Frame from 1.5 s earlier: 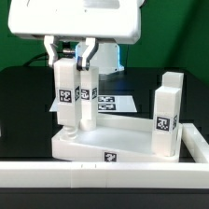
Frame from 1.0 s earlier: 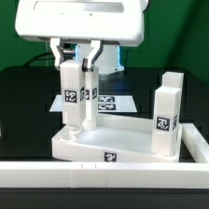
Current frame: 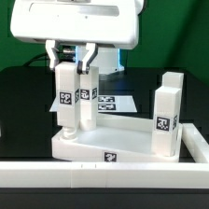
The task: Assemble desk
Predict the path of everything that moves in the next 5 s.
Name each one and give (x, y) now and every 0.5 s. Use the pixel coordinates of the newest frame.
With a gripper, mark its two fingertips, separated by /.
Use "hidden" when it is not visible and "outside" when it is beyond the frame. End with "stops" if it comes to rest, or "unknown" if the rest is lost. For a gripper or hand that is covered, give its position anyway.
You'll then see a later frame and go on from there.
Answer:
white desk leg: (68, 99) (68, 103) (67, 106) (67, 106) (67, 106) (67, 106) (66, 106) (66, 106) (64, 106) stops
gripper: (60, 71)/(78, 73) (59, 77)/(76, 79) (60, 80)/(77, 82) (59, 80)/(78, 82) (44, 70)/(83, 75) (42, 65)/(83, 68) (42, 75)/(81, 77) (43, 79)/(82, 81) (48, 82)/(74, 83) (53, 82)/(70, 83) (55, 81)/(68, 85)

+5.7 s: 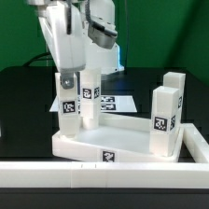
white desk leg: (68, 106) (69, 106) (67, 105) (67, 105) (67, 105) (67, 105) (64, 105) (63, 104) (66, 106) (70, 108) (73, 109)
white desk top with attached legs: (120, 127) (120, 127) (120, 127) (120, 127) (120, 127) (120, 127) (116, 127) (114, 126) (117, 126) (120, 126) (121, 125)
gripper: (64, 80)/(67, 86) (70, 81)/(68, 87) (65, 80)/(71, 92) (56, 81)/(80, 91) (49, 83)/(84, 89) (41, 86)/(79, 88) (51, 87)/(69, 87) (51, 86)/(65, 89) (55, 86)/(63, 91) (66, 87)/(65, 92) (69, 86)/(65, 96)

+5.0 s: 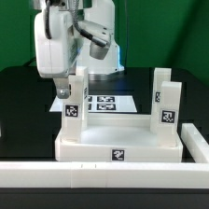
white desk top with attached legs: (121, 125) (121, 125) (121, 125) (121, 125) (121, 125) (121, 125) (121, 125) (123, 127) stops
gripper: (69, 86)/(65, 96) (61, 85)/(70, 97) (54, 85)/(79, 95) (54, 88)/(91, 94) (51, 89)/(91, 92) (58, 90)/(82, 91) (61, 90)/(79, 92) (61, 89)/(74, 93) (62, 89)/(69, 94) (68, 89)/(67, 94) (69, 87)/(68, 98)

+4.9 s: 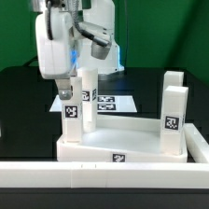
gripper: (69, 88)/(67, 97) (64, 88)/(73, 99) (56, 89)/(79, 97) (54, 91)/(89, 97) (52, 93)/(92, 95) (59, 94)/(82, 94) (62, 94)/(80, 94) (62, 93)/(75, 96) (64, 93)/(71, 97) (69, 93)/(68, 98) (68, 92)/(71, 102)

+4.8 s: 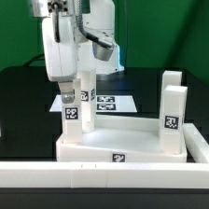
white desk leg: (72, 112) (72, 112) (72, 112) (72, 112) (69, 111) (68, 111) (67, 111) (67, 112) (69, 112) (71, 112) (72, 112)
white desk top with attached legs: (123, 128) (123, 128) (123, 128) (123, 128) (121, 128) (119, 129) (119, 129) (120, 129) (122, 128) (124, 128) (124, 128)
gripper: (69, 93)/(69, 101) (65, 92)/(77, 102) (58, 93)/(82, 101) (50, 96)/(88, 99) (48, 98)/(89, 98) (58, 98)/(76, 98) (59, 97)/(76, 99) (61, 97)/(73, 100) (66, 97)/(72, 102) (71, 97)/(70, 102) (76, 97)/(71, 104)

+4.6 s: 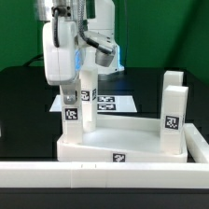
gripper: (72, 97)/(71, 102) (77, 96)/(71, 105) (74, 94)/(79, 105) (68, 95)/(85, 105) (60, 96)/(91, 103) (55, 98)/(93, 101) (61, 99)/(86, 100) (64, 99)/(82, 100) (65, 98)/(79, 101) (67, 97)/(75, 102) (71, 97)/(75, 102)

